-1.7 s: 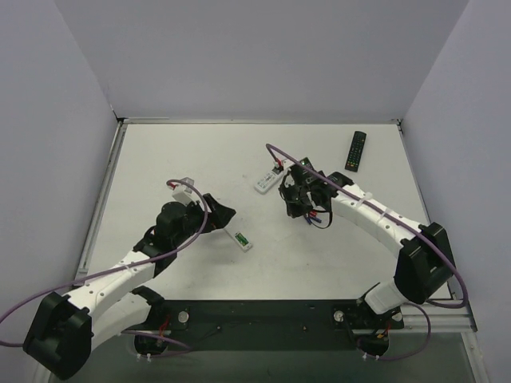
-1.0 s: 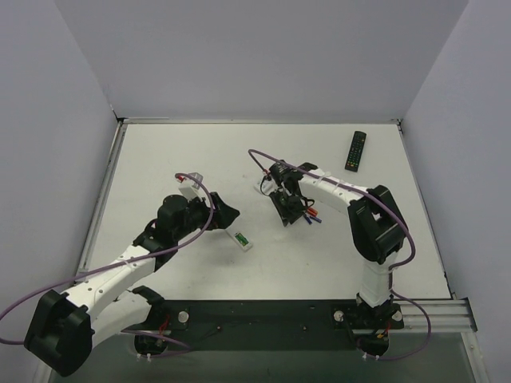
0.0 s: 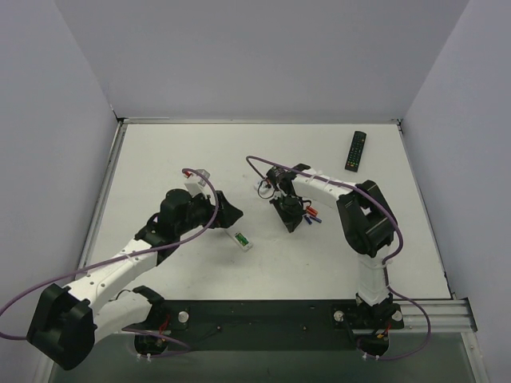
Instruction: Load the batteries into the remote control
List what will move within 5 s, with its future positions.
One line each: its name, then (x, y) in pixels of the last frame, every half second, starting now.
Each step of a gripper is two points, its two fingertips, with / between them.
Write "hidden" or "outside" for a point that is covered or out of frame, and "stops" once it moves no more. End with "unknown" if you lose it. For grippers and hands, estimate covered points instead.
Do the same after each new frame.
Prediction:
robot's left gripper: (223, 211)/(242, 212) (232, 212)/(249, 216) (246, 211)/(262, 218) (243, 203)/(260, 212) (228, 207)/(247, 214) (226, 211)/(245, 217) (227, 212)/(246, 217) (232, 212)/(249, 212) (233, 207)/(250, 204) (220, 207)/(238, 206) (217, 210)/(236, 208)
robot's right gripper: (290, 231)/(290, 231) (291, 227)/(291, 227) (287, 212)/(287, 212) (286, 222)/(292, 218) (288, 227)/(296, 220) (294, 235)/(302, 229) (297, 236)/(303, 232) (297, 233)/(298, 232) (284, 223)/(289, 220) (276, 204)/(280, 202) (283, 205)/(283, 205)

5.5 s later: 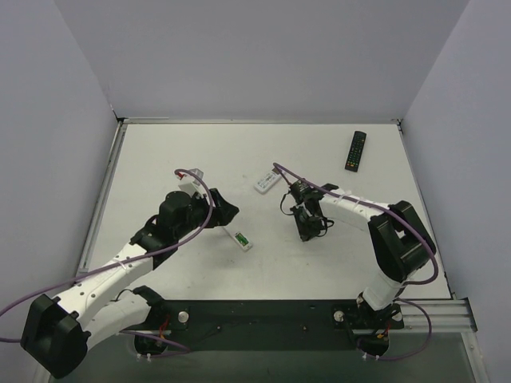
white battery cover: (284, 235) (284, 235) (284, 235) hidden hidden hidden (277, 231) (272, 224) (266, 214) stops
robot's left gripper: (219, 210)/(238, 208) (221, 209)/(240, 208) (213, 208)/(233, 208) (209, 209)/(229, 209) (210, 209)/(230, 210) (212, 209)/(231, 209) (221, 209)/(239, 207) (221, 212)/(238, 208) (240, 211)/(256, 208) (252, 211)/(264, 210) (265, 209)/(266, 209)
robot's right gripper: (303, 240)/(304, 240) (297, 245)/(306, 242) (298, 247)/(305, 237) (301, 249)/(304, 240) (300, 249)/(302, 243) (300, 248)/(302, 244) (291, 246)/(293, 242) (286, 239)/(288, 236) (273, 227)/(275, 223) (269, 224)/(271, 221) (267, 223)/(270, 220)

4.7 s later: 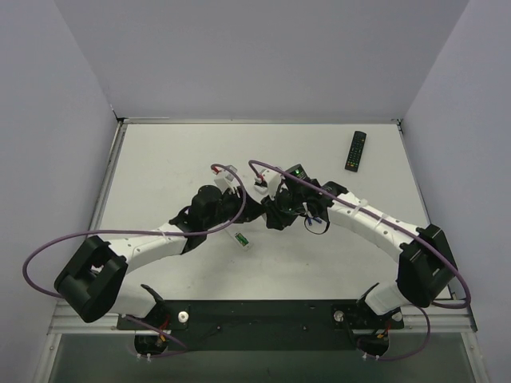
white battery cover: (264, 214) (263, 212) (256, 203) (262, 208) (263, 203) (262, 201) (261, 191) hidden hidden hidden hidden
robot's left gripper: (259, 208)/(267, 208) (265, 209)/(265, 209) (257, 197)/(257, 197) (264, 204)/(264, 204) (263, 197)/(263, 197) (263, 196)/(263, 199) (244, 181)/(256, 188) (246, 185)/(255, 176) (252, 187)/(256, 181) (251, 187)/(251, 187) (238, 188)/(238, 188)
robot's right gripper: (268, 224)/(271, 221) (267, 224)/(271, 219) (269, 220)/(274, 208) (266, 219)/(267, 209) (258, 214)/(258, 212) (259, 212)/(259, 212) (265, 202)/(265, 202) (267, 192)/(267, 192) (264, 188)/(264, 188) (258, 193)/(268, 181) (264, 215)/(277, 193)

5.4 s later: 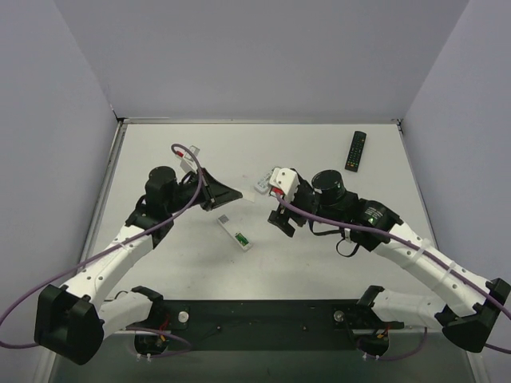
slim white remote control: (235, 232) (235, 232) (235, 232) (235, 232) (235, 232) (235, 232) (235, 232) (235, 232) (235, 233) (237, 236) (240, 243)
white battery cover: (247, 195) (249, 199) (249, 200) (249, 201) (260, 215) (265, 226) hidden hidden hidden hidden hidden
robot's left gripper: (241, 194)/(241, 194) (244, 197)/(244, 197) (243, 199)/(243, 199) (243, 199)/(243, 198) (219, 188)/(235, 185) (212, 204)/(232, 202) (215, 216)/(232, 214) (217, 234)/(233, 230) (221, 205)/(237, 204) (220, 223)/(235, 219) (221, 237)/(236, 231)
robot's right gripper: (268, 217)/(278, 194) (257, 216)/(263, 196) (251, 211)/(255, 198) (252, 206)/(254, 201) (261, 219)/(263, 214) (272, 238)/(275, 234) (267, 248)/(270, 244) stops

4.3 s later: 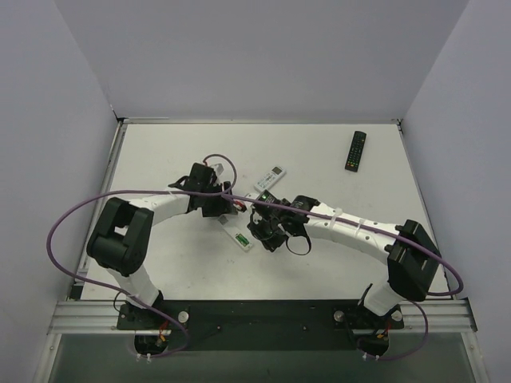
slim white remote control: (236, 233) (239, 240) (242, 248) stops
robot's left gripper: (222, 215)/(238, 213) (221, 232)/(237, 227) (218, 236)/(233, 230) (214, 238)/(228, 232) stops
robot's right gripper: (266, 246)/(270, 243) (268, 247)/(271, 243) (263, 253)/(265, 249) (261, 257)/(263, 253) (262, 258)/(264, 253) (263, 258)/(264, 254) (263, 258)/(265, 254) (263, 258)/(265, 253) (263, 259)/(264, 253) (264, 256)/(266, 250) (265, 255)/(267, 249)

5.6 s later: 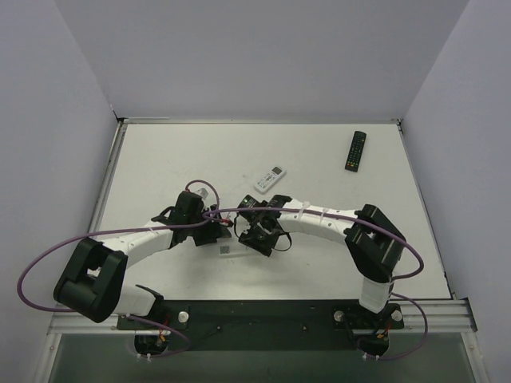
robot's left gripper: (215, 241)/(231, 235) (215, 239)/(233, 236) (216, 243)/(235, 241) (215, 243)/(233, 242) (215, 243)/(233, 243) (215, 242)/(233, 242) (224, 231)/(242, 240) (231, 234)/(247, 246) stops
robot's right gripper: (264, 253)/(268, 244) (269, 253)/(276, 244) (266, 254)/(272, 248) (267, 251)/(270, 248) (267, 250)/(269, 248) (269, 248)/(274, 243) (272, 239)/(278, 238) (266, 241)/(270, 242) (266, 244)/(268, 245) stops

